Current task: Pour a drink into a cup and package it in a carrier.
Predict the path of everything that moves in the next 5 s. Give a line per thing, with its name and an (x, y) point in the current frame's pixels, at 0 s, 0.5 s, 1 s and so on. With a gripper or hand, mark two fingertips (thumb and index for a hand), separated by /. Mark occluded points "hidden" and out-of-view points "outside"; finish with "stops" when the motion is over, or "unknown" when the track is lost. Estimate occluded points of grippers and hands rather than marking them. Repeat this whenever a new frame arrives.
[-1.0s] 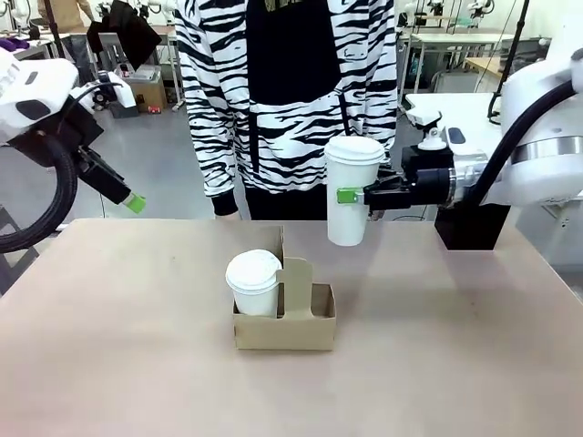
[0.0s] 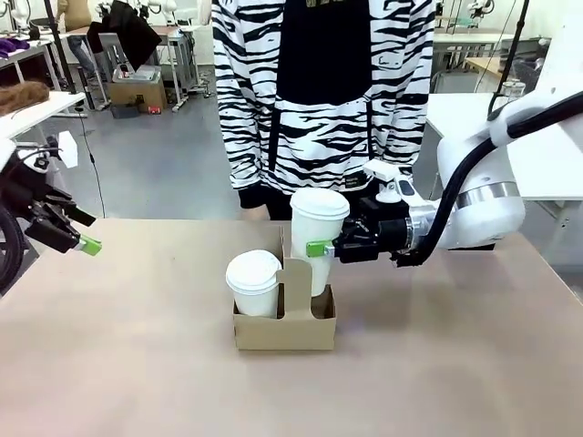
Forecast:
white lidded paper cup: (315, 240) (313, 262) (312, 280) (312, 287) (312, 291) stops
hand on the left: (268, 228)/(260, 239) (271, 224)/(263, 236) (271, 222)/(264, 235) (271, 221)/(263, 234) (271, 221)/(263, 234) (270, 221)/(263, 234) (269, 221)/(262, 234) (267, 221)/(260, 233) (264, 220)/(258, 232) (255, 220)/(249, 231) (267, 185)/(264, 194)
hand on the right: outside outside (384, 223)/(390, 234) (382, 223)/(388, 234) (382, 222)/(387, 233) (382, 221)/(387, 232) (382, 220)/(389, 231) (381, 220)/(387, 231) (378, 219)/(384, 230) (367, 219)/(374, 229) (358, 217)/(365, 222)
robot's right gripper: (295, 233)/(307, 250) (291, 255)/(306, 272) (292, 272)/(308, 290) (292, 279)/(312, 302) (299, 271)/(319, 297) (332, 247)/(352, 274) (411, 222)/(415, 241) (526, 213)/(509, 228) (539, 223)/(521, 235) stops

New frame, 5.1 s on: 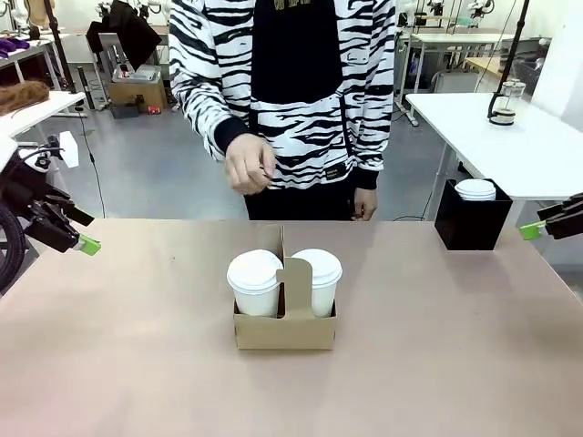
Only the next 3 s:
white lidded paper cup: (312, 293) (317, 288) (363, 178) (451, 146) (521, 127) (531, 117) hidden
white lidded paper cup: (257, 294) (261, 286) (330, 178) (419, 144) (488, 125) (505, 116) (515, 110)
brown cardboard cup carrier: (284, 301) (289, 297) (343, 188) (434, 155) (504, 135) (519, 120) (526, 115)
hand on the left: (271, 176)/(268, 185) (300, 239)/(293, 252) (369, 127)/(362, 137) (453, 105)/(448, 113) (522, 93)/(518, 100) (542, 80)/(543, 86) (549, 76)/(550, 82)
hand on the right: (356, 216)/(363, 220) (354, 187)/(357, 193) outside outside outside outside outside

